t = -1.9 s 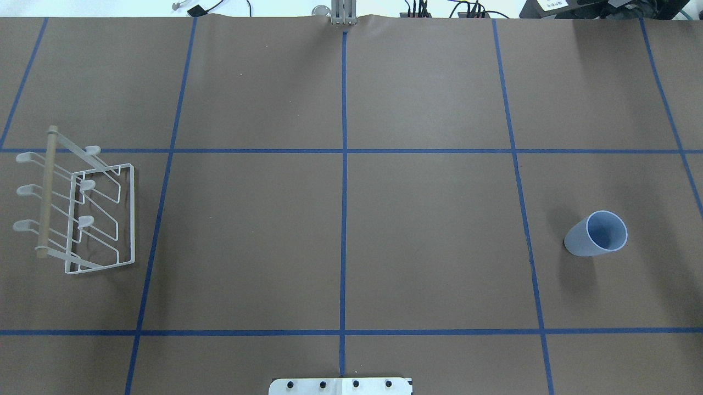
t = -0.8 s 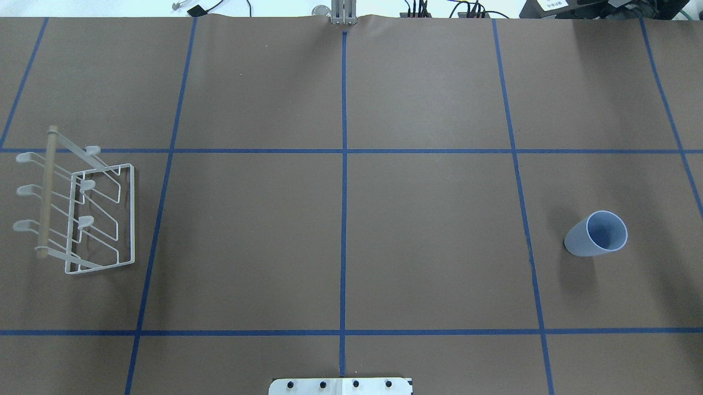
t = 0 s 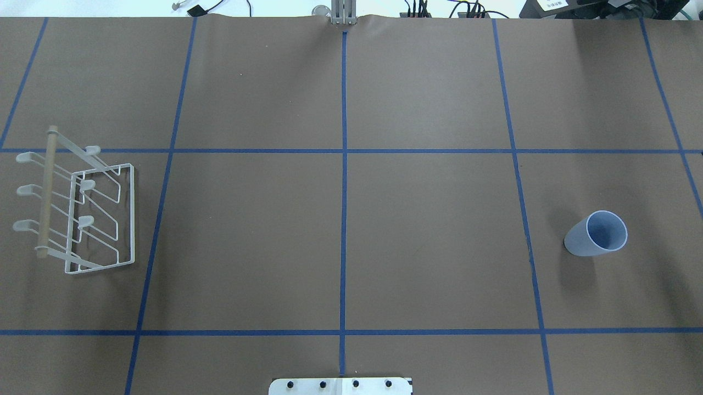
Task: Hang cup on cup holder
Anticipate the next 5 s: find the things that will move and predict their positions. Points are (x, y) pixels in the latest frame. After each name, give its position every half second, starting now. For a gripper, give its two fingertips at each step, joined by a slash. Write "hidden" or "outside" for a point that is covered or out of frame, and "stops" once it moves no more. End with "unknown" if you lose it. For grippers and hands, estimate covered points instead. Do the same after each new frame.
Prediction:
light blue cup: (595, 235) (595, 235) (595, 235) (595, 235) (589, 222) (562, 179) (509, 138) (476, 137) (430, 158) (381, 199) (348, 209)
robot's left gripper: outside outside outside outside outside outside outside outside (90, 81)/(107, 69) (164, 131)/(176, 103) (208, 180)/(211, 143)
robot's right gripper: (697, 159)/outside (626, 188)/(666, 176) (605, 219)/(643, 204) (609, 231)/(619, 226) (613, 217)/(615, 216) (580, 167)/(582, 166) (527, 125)/(529, 125) (493, 132)/(494, 132) (459, 155)/(459, 155) (402, 207)/(402, 207) (359, 210)/(359, 209)

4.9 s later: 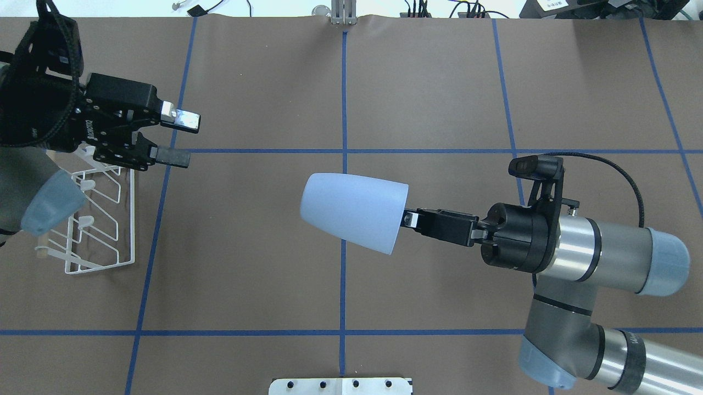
light blue cup: (355, 212) (331, 201) (320, 204) (308, 211) (297, 217) (297, 217) (289, 206) (267, 178) (225, 128) (183, 98) (137, 95)
robot's left gripper: (196, 169)/(202, 134) (239, 207)/(240, 167) (252, 216)/(253, 175) (253, 217)/(255, 177) (255, 220)/(258, 181) (263, 218)/(265, 190) (261, 219)/(262, 192) (242, 185)/(240, 156) (195, 134)/(196, 104) (154, 99)/(164, 74) (105, 87)/(122, 69)
robot's right gripper: (368, 212)/(368, 212) (351, 205)/(351, 205) (343, 207)/(343, 207) (330, 218)/(330, 218) (321, 222)/(321, 222) (320, 222)/(320, 222) (329, 221)/(327, 218) (353, 201)/(358, 200) (367, 152)/(391, 159) (436, 99)/(469, 113) (510, 103)/(549, 107)

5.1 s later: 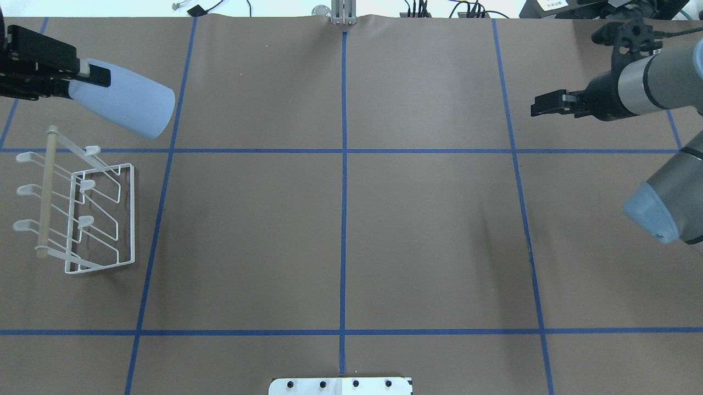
light blue cup: (123, 99) (70, 125) (38, 141) (47, 139) (72, 134) (83, 142) (93, 149) (100, 155) (107, 161) stops
robot's left gripper: (90, 90)/(109, 76) (29, 112)/(60, 110) outside/(29, 134) outside/(39, 133) (29, 118)/(67, 123) (49, 126)/(86, 132) (57, 129)/(92, 135) (69, 138)/(102, 143) (75, 146)/(107, 152) (70, 145)/(111, 153) (52, 132)/(98, 144)
robot's right gripper: (531, 111)/(571, 112) (625, 135)/(668, 124) outside outside outside outside outside outside outside outside outside

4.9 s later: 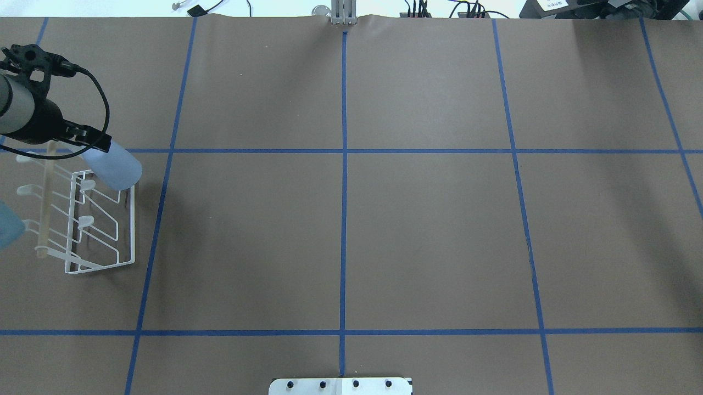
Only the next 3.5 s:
robot's left gripper: (63, 140)/(109, 150) outside/(39, 122) outside outside outside outside outside outside

